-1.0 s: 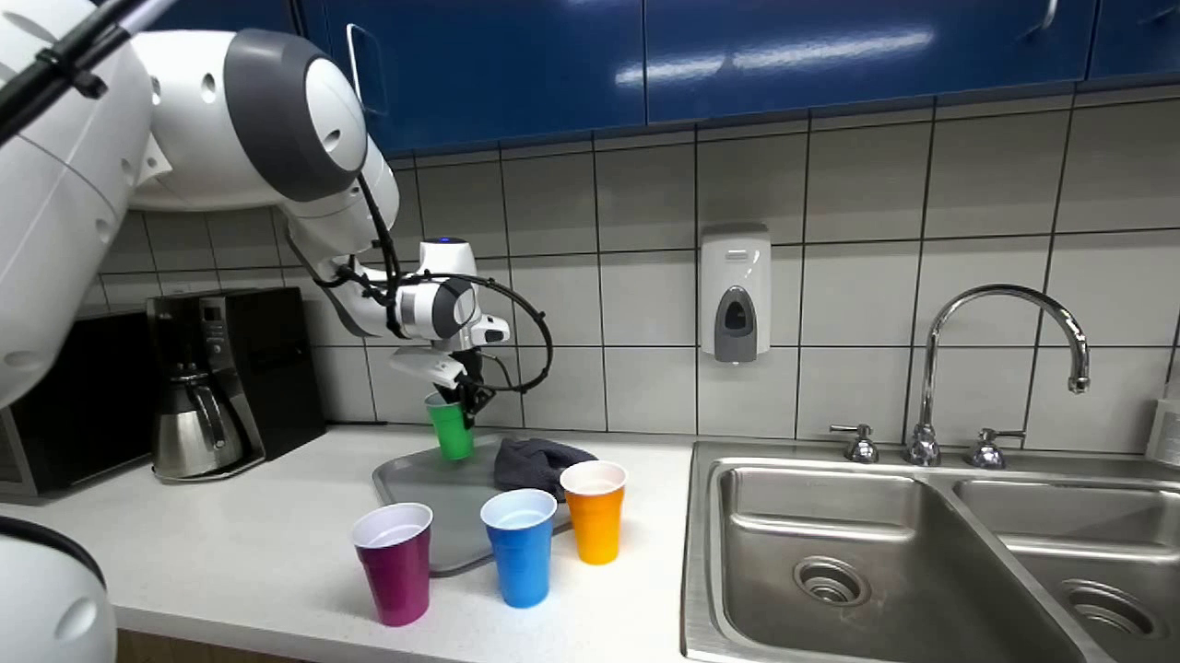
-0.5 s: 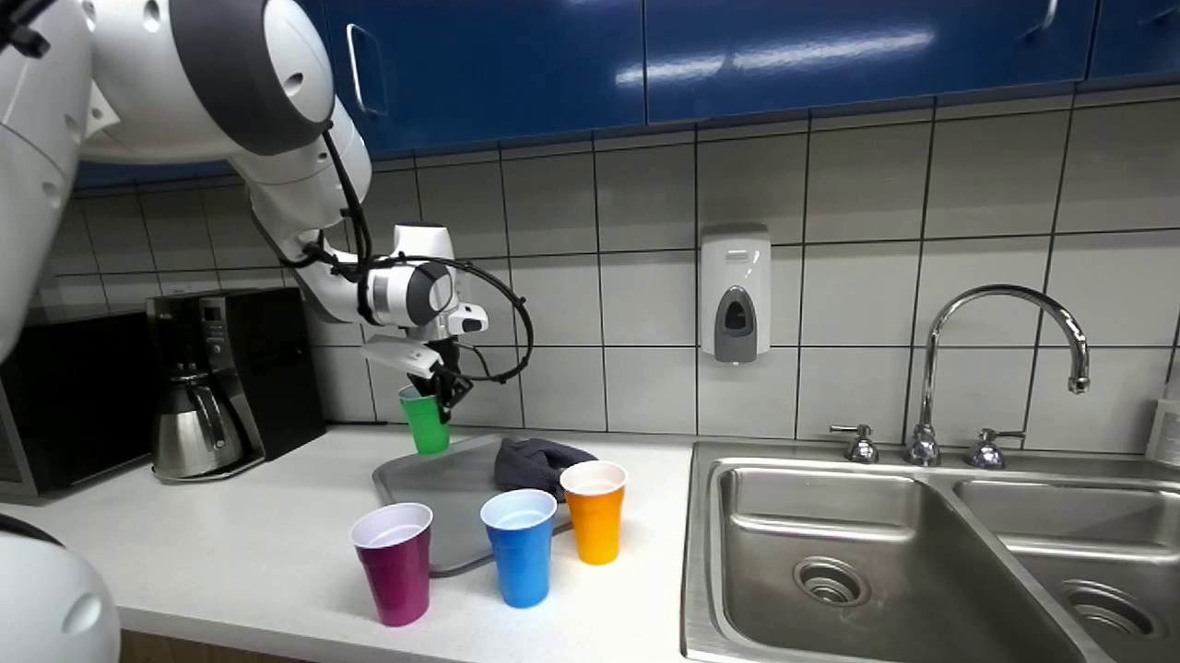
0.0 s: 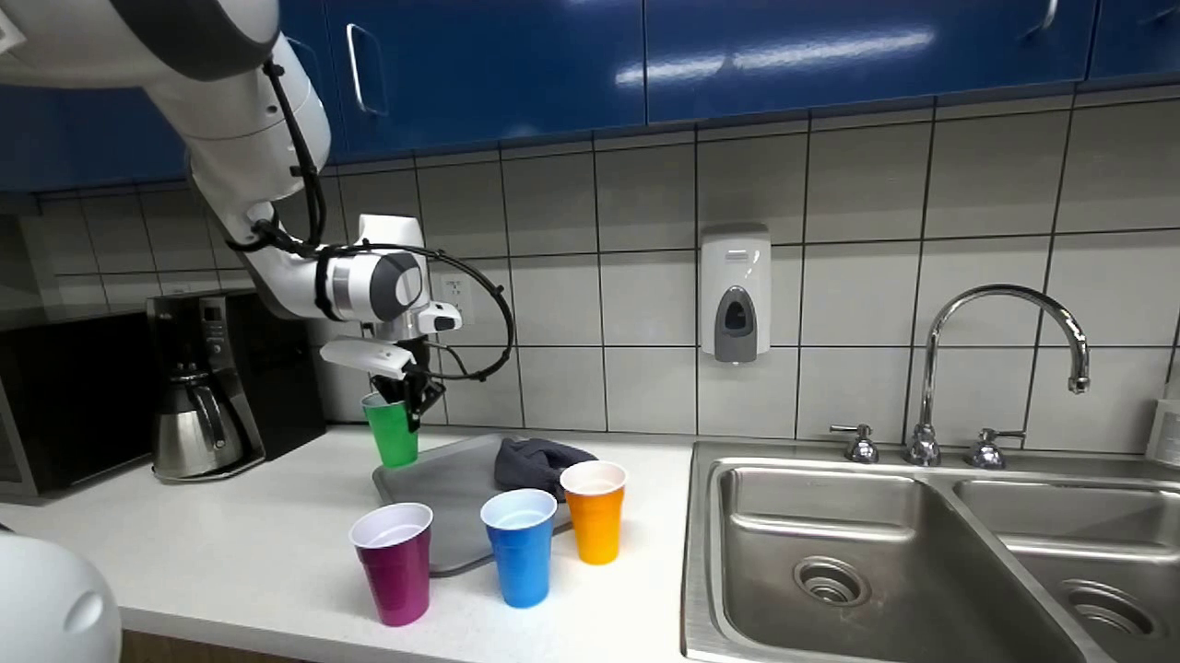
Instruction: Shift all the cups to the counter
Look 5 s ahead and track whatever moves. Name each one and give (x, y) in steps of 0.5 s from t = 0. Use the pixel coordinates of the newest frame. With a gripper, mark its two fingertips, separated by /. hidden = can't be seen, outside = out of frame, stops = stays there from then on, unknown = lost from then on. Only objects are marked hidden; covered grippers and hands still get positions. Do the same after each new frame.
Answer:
green plastic cup: (391, 429) (360, 450) (344, 471) (330, 491) (315, 512) stops
gripper: (414, 429)/(413, 429) (387, 448)/(386, 447) (360, 475)/(359, 475) (348, 497)/(347, 497) (346, 505)/(344, 505) (363, 509)/(325, 510) (376, 493)/(313, 494) (380, 469)/(318, 468) (387, 448)/(325, 445) (399, 441)/(337, 436) (400, 438)/(337, 428)

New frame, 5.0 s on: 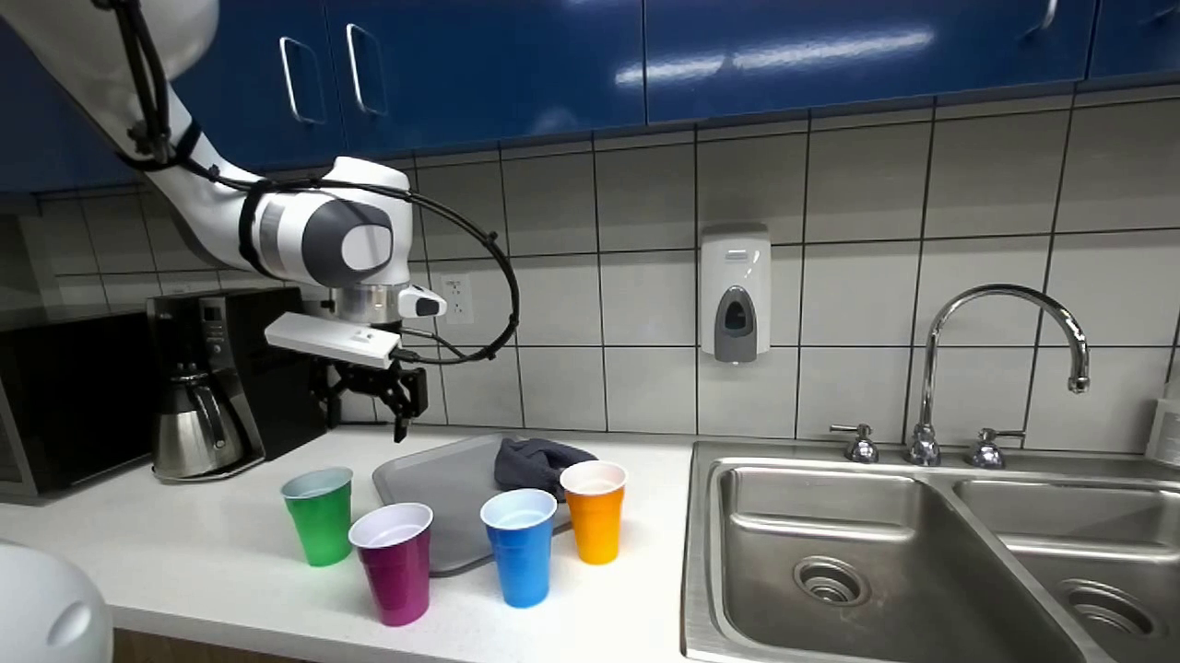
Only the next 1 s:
gripper: (400, 438)/(337, 428) (381, 430)/(317, 418) (378, 431)/(313, 420)

